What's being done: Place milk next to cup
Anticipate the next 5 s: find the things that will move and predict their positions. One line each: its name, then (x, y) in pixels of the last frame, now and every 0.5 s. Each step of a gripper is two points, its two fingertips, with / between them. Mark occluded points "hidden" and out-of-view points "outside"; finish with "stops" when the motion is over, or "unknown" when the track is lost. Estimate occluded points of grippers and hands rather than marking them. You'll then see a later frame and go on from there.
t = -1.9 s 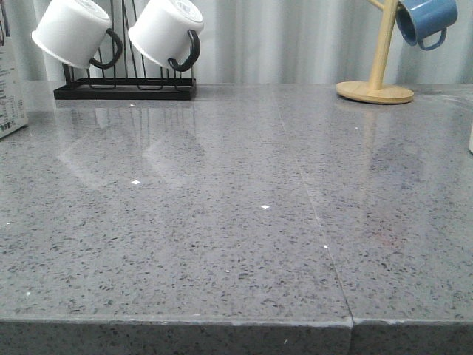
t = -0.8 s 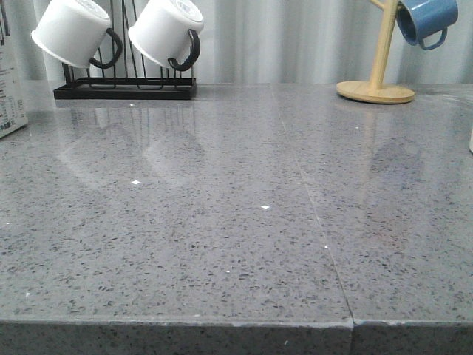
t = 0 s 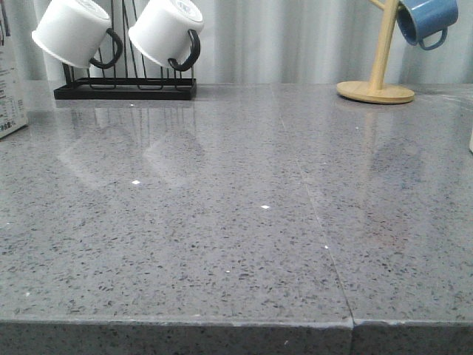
white HOME mug: (472, 137) (472, 137) (472, 137) (472, 137) hidden hidden (410, 44) (307, 76) (279, 91) (275, 100) (274, 101)
robot's right gripper: outside outside outside outside outside outside outside (325, 71)/(327, 71) (305, 87)/(310, 87) (304, 95)/(324, 95) (359, 62)/(378, 62)

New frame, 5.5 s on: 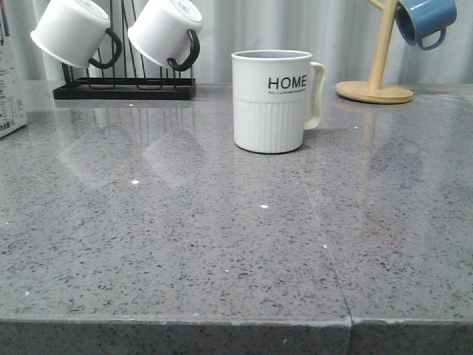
blue and white milk carton: (6, 74) (6, 74) (6, 74) (6, 74) (6, 74) (6, 74) (26, 50) (140, 59) (205, 68) stops
robot's left gripper: outside outside outside outside outside outside outside outside (198, 6)/outside (189, 11)/outside outside

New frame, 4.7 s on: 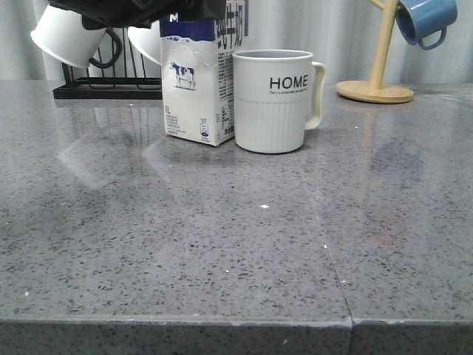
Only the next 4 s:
robot's left gripper: (179, 0)/outside outside outside stops

